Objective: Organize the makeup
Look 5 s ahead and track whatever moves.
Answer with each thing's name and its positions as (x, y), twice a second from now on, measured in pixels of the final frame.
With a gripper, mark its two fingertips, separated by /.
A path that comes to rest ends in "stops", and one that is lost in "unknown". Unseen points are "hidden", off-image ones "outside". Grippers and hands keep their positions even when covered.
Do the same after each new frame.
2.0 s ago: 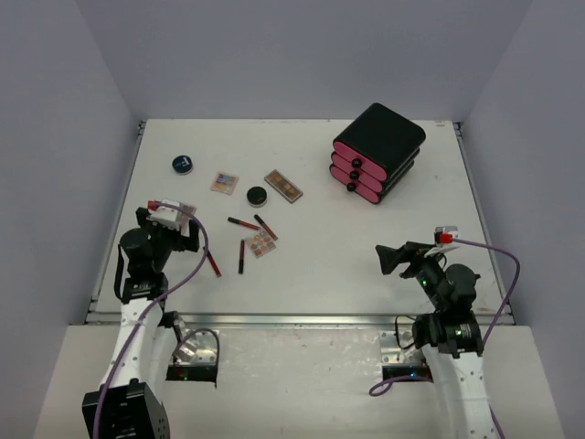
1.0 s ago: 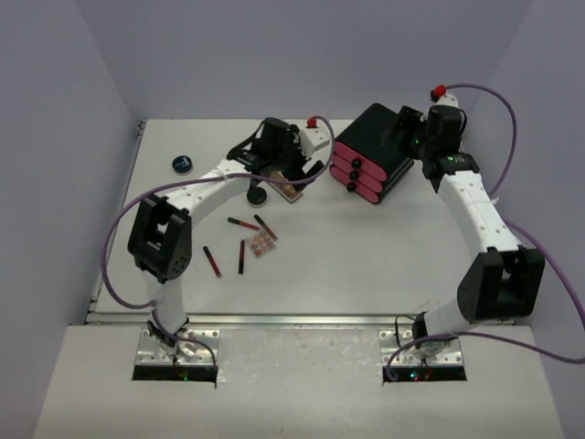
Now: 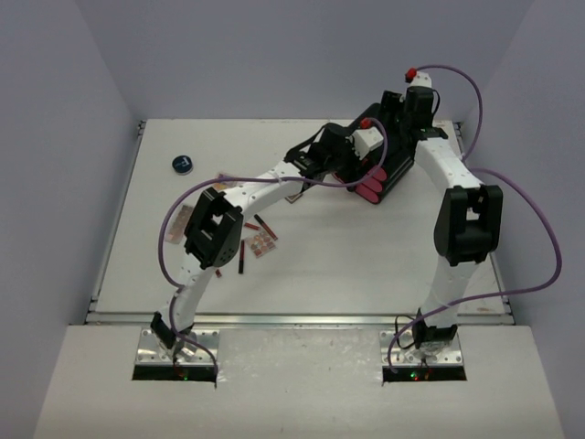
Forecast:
pink drawer with black knob: (371, 150) (371, 150) (363, 156) (354, 164) (347, 169) (344, 173) stops
robot's left gripper: (352, 155)/(363, 174) (351, 151)/(362, 166) (354, 158)/(359, 164) (342, 167)/(346, 173) (326, 182)/(330, 188) (311, 169)/(330, 195) (263, 151)/(286, 173) (218, 221)/(216, 250) (219, 250)/(206, 272) (217, 251)/(217, 252) (220, 241)/(219, 242)
robot's right gripper: (378, 117)/(402, 122) (377, 117)/(401, 121) (377, 118)/(402, 122) (377, 118)/(401, 122) (376, 119)/(400, 123) (373, 123)/(398, 127) (365, 131)/(390, 134) (350, 146)/(374, 143) (343, 168)/(367, 165) (345, 168)/(369, 165) (346, 168)/(372, 165)

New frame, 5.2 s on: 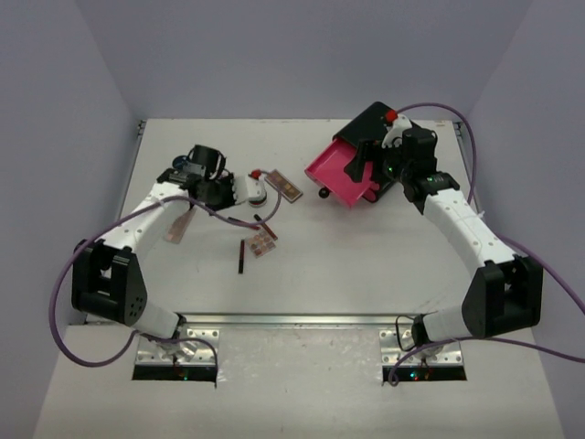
dark red lip gloss tube: (241, 256) (241, 256) (241, 256) (241, 256) (241, 256) (241, 256) (241, 256) (239, 255) (233, 247) hidden hidden
robot's left gripper: (231, 204)/(231, 205) (321, 154)/(321, 156) (341, 156)/(340, 161) (341, 139)/(337, 164) (238, 140)/(262, 159) (234, 240)/(254, 253) (238, 249)/(254, 256) (242, 251)/(243, 252) (234, 250)/(235, 250) (277, 125)/(278, 126) (339, 148)/(339, 149)
robot's right gripper: (346, 168)/(372, 166) (371, 159)/(400, 163) (383, 161)/(414, 166) (382, 160)/(414, 165) (376, 172)/(406, 175) (374, 176)/(403, 180) (378, 175)/(408, 178) (380, 175)/(411, 178) (381, 174)/(412, 177) (378, 174)/(409, 177) (397, 173)/(427, 182)

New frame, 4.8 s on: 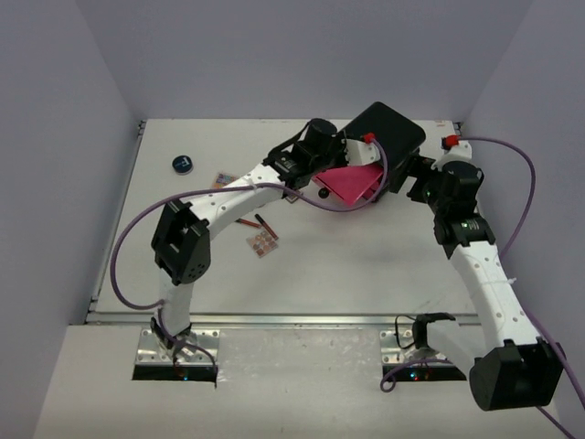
orange-red lip gloss tube: (244, 222) (244, 222) (244, 222) (244, 222) (244, 222) (244, 222) (243, 222) (250, 194) hidden hidden hidden
brownish red lip gloss tube: (267, 227) (267, 227) (267, 227) (267, 227) (267, 227) (267, 227) (303, 229) (316, 243) (331, 263) (342, 278) (348, 288)
robot's left gripper: (339, 142)/(339, 144) (353, 156)/(352, 158) (353, 149)/(351, 175) (290, 102)/(301, 127) (240, 197)/(241, 222) (241, 210)/(239, 228) (239, 222)/(239, 223) (246, 196)/(246, 198) (342, 149)/(343, 151) (321, 151)/(323, 166) (327, 122)/(334, 148)
robot's right gripper: (391, 172)/(421, 180) (397, 173)/(428, 182) (396, 174)/(426, 182) (391, 177)/(420, 183) (385, 179)/(414, 185) (385, 181)/(414, 186) (385, 182)/(414, 188) (381, 184)/(410, 189) (364, 221)/(389, 228) (344, 270)/(372, 281) (362, 272)/(364, 273)

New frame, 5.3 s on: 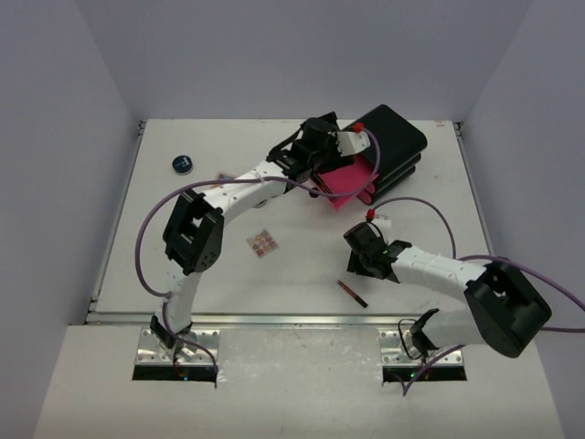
brownish red lip gloss tube: (352, 294) (352, 294) (349, 295) (338, 275) hidden (335, 169) (333, 178) (332, 187) stops
robot's left gripper: (322, 124)/(332, 152) (298, 94)/(316, 126) (240, 108)/(265, 136) (216, 136)/(241, 160) (218, 146)/(241, 169) (231, 156)/(252, 175) (253, 164)/(270, 185) (286, 186)/(298, 207) (300, 193)/(312, 213) (306, 191)/(318, 209) (312, 185)/(320, 197)
robot's right gripper: (354, 266)/(366, 268) (335, 272)/(357, 264) (343, 295)/(356, 290) (343, 282)/(343, 282) (299, 119)/(299, 119) (328, 148)/(328, 148) (333, 159)/(346, 152) (349, 143)/(374, 136) (375, 110)/(399, 110) (371, 121)/(392, 121) (372, 123)/(393, 123)

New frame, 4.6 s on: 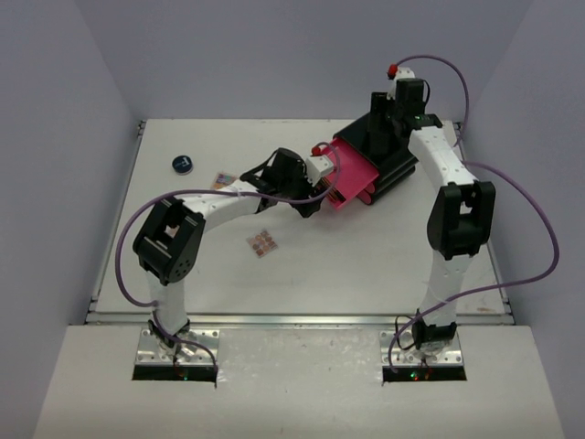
pink drawer with black knob: (339, 173) (339, 173) (340, 170) (344, 164) (356, 153) (365, 147) stops
brownish red lip gloss tube: (332, 187) (332, 187) (332, 185) (337, 176) (345, 168) hidden hidden hidden hidden hidden hidden
robot's left gripper: (307, 191)/(319, 208) (312, 186)/(320, 198) (314, 190)/(318, 195) (322, 169)/(326, 175) (338, 161)/(342, 167) (353, 154)/(357, 160) (344, 149)/(359, 168) (337, 150)/(352, 174) (337, 166)/(351, 186) (341, 163)/(354, 179) (345, 161)/(352, 170)

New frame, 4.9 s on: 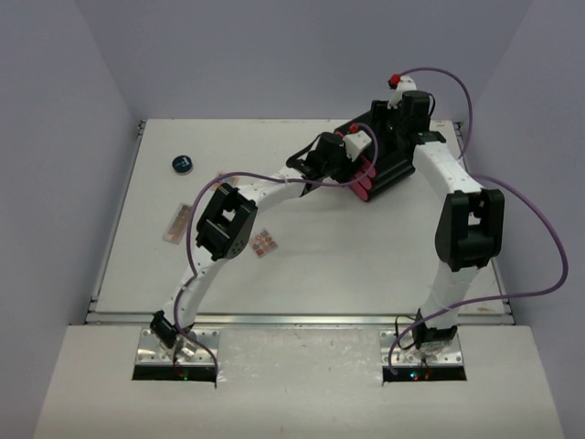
pink drawer with black knob: (364, 159) (361, 161) (354, 166) (342, 174) (337, 177) stops
robot's left gripper: (343, 159)/(353, 171) (347, 165)/(352, 170) (340, 170)/(344, 175) (322, 184)/(326, 189) (313, 181)/(326, 201) (304, 169)/(321, 193) (275, 154)/(296, 179) (162, 154)/(193, 168) (166, 155)/(194, 161) (167, 153)/(195, 155) (171, 167)/(196, 168)
robot's right gripper: (367, 128)/(386, 127) (368, 128)/(387, 128) (368, 128)/(387, 128) (369, 128)/(388, 128) (369, 129)/(387, 128) (368, 129)/(387, 128) (365, 131)/(383, 130) (363, 137)/(383, 136) (366, 146)/(387, 146) (367, 152)/(388, 152) (368, 153)/(390, 153)

